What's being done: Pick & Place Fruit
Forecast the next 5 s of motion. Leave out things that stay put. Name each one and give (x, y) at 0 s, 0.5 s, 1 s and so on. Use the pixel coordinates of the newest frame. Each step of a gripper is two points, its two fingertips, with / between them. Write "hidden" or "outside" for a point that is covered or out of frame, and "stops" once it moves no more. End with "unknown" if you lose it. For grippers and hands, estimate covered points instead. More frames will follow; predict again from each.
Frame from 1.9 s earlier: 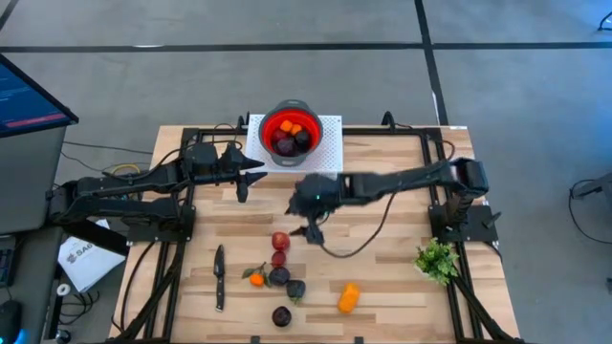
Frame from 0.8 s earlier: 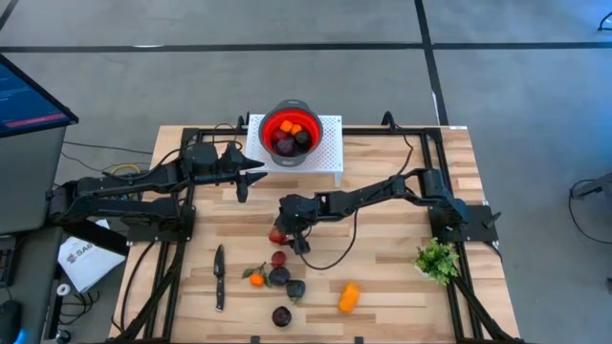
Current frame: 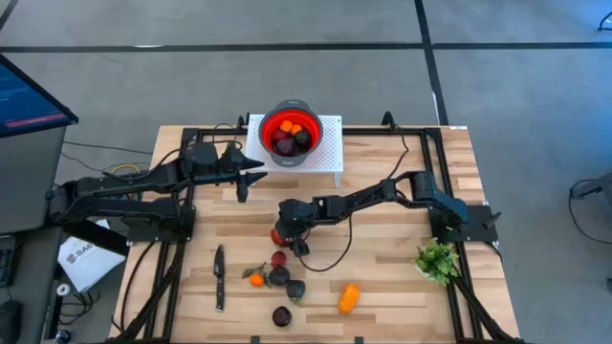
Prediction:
large red apple: (279, 236) (278, 235) (275, 228) (305, 231) (297, 196) (283, 152) (284, 130) (297, 119) (299, 122) stops
robot's right gripper: (280, 246)/(275, 229) (277, 245)/(274, 230) (272, 240)/(270, 225) (300, 242)/(300, 228) (290, 208)/(289, 194) (265, 157)/(269, 142) (281, 126)/(289, 114) (288, 127)/(298, 117) stops

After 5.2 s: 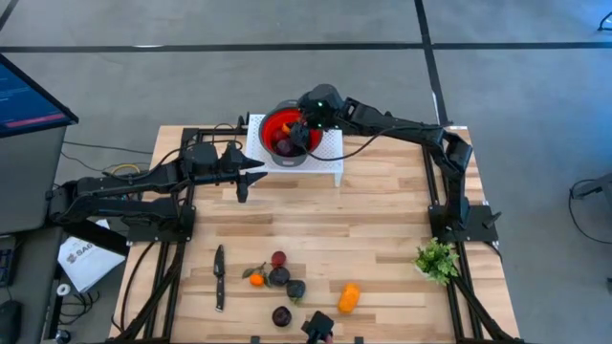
orange bell pepper: (349, 298) (349, 298) (349, 298) (349, 298) (349, 298) hidden hidden hidden (264, 152) (272, 130) (275, 120)
robot's left gripper: (265, 164)/(267, 173) (265, 164)/(267, 173) (264, 165)/(267, 173) (264, 164)/(267, 173) (265, 164)/(267, 173) (265, 164)/(267, 173) (265, 165)/(267, 173) (258, 187)/(259, 196) stops
robot's right gripper: (286, 123)/(297, 111) (284, 123)/(295, 106) (311, 213)/(313, 192) (336, 283)/(328, 262) (354, 311)/(338, 290) (354, 307)/(340, 291) (340, 287)/(334, 274) (280, 234)/(279, 219) (258, 155)/(262, 139) (272, 123)/(277, 110) (270, 127)/(276, 114)

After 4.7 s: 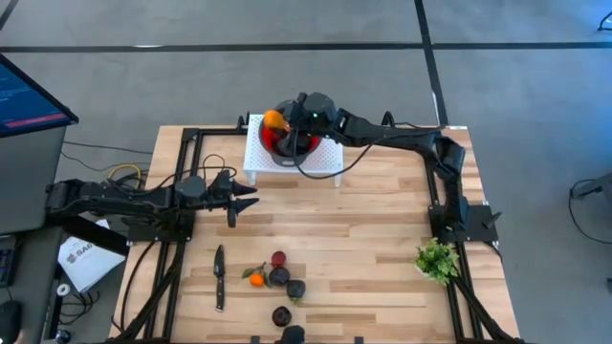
tangerine with leaves: (256, 278) (256, 278) (256, 278) (256, 278) (256, 278) (256, 278) (256, 278) (256, 278) (256, 279) (257, 274) (260, 262)
robot's left gripper: (257, 191)/(259, 199) (258, 190)/(259, 198) (258, 190)/(259, 198) (258, 190)/(259, 198) (259, 195)/(259, 204) (258, 217)/(257, 226) (256, 252)/(254, 260) (263, 258)/(264, 265) (264, 269)/(265, 273) (264, 267)/(264, 268) (263, 253)/(263, 253)
robot's right gripper: (270, 127)/(276, 114) (270, 127)/(276, 114) (271, 130)/(277, 116) (268, 134)/(276, 115) (267, 129)/(275, 107) (295, 216)/(299, 198) (289, 236)/(295, 220) (291, 241)/(299, 224) (294, 240)/(303, 223) stops

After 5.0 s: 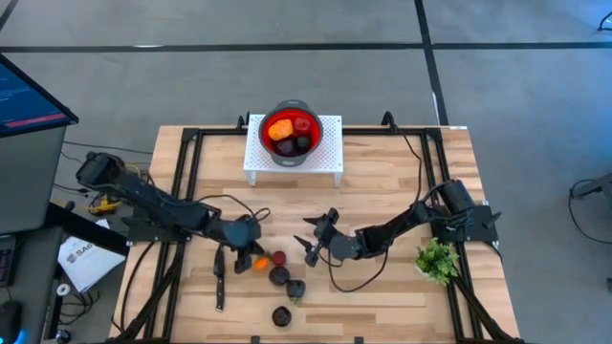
tangerine with leaves: (260, 262) (276, 218) (294, 139) (297, 141) (299, 148) stops
dark purple plum: (279, 276) (279, 276) (279, 276) (279, 276) (279, 276) (279, 276) (279, 276) (279, 276) (273, 286) (263, 304) (261, 306)
robot's left gripper: (263, 253)/(263, 253) (276, 209)/(276, 209) (292, 133)/(292, 133) (297, 131)/(297, 132) (295, 121)/(299, 132) (265, 158)/(267, 168) (257, 197)/(258, 203) stops
robot's right gripper: (294, 236)/(303, 220) (295, 234)/(303, 219) (293, 230)/(302, 216) (292, 230)/(302, 216) (292, 227)/(302, 213) (281, 242)/(284, 226) (283, 256)/(277, 238) (289, 260)/(276, 246) (283, 265)/(268, 254) (282, 256)/(268, 245) (283, 251)/(273, 236)

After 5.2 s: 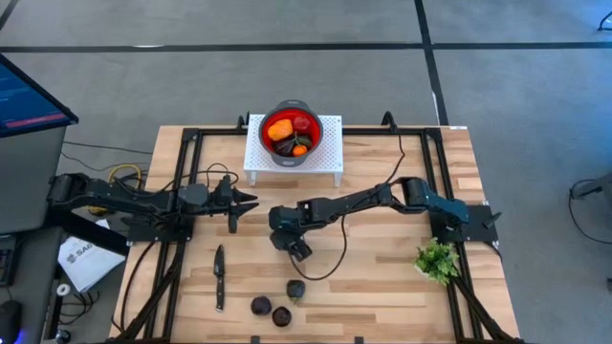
small red plum: hidden hidden (265, 196) (262, 196) (263, 199) (261, 209) (258, 225) (256, 230) (257, 225) (259, 221) (273, 201)
robot's left gripper: (258, 198)/(259, 204) (258, 200)/(259, 205) (257, 195)/(260, 204) (261, 190)/(265, 199) (263, 192)/(266, 197) (266, 208)/(266, 216) (264, 224)/(259, 233) (261, 227)/(255, 236) (263, 219)/(258, 229) (264, 215)/(260, 225) (265, 209)/(258, 224)
robot's right gripper: (284, 250)/(275, 235) (279, 226)/(276, 217) (263, 200)/(265, 190) (260, 200)/(261, 189) (261, 203)/(263, 188) (286, 212)/(287, 195) (282, 225)/(285, 205) (263, 240)/(258, 222) (260, 238)/(255, 220) (259, 229)/(256, 217) (263, 227)/(261, 218)

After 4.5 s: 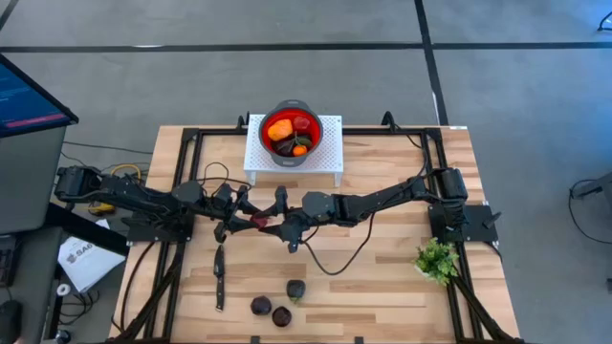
small red plum: (259, 221) (273, 201) (287, 181) (300, 161) (306, 140) (309, 133) stops
robot's left gripper: (264, 215)/(260, 225) (265, 209)/(258, 224) (267, 198)/(263, 214) stops
robot's right gripper: (259, 229)/(256, 217) (263, 227)/(261, 218) (285, 219)/(284, 209) (293, 151)/(297, 141) (301, 132)/(308, 123) (303, 131)/(312, 120) (308, 156)/(313, 145) (304, 236)/(304, 229) (306, 290)/(298, 278) (306, 297)/(286, 281) (305, 291)/(286, 282)

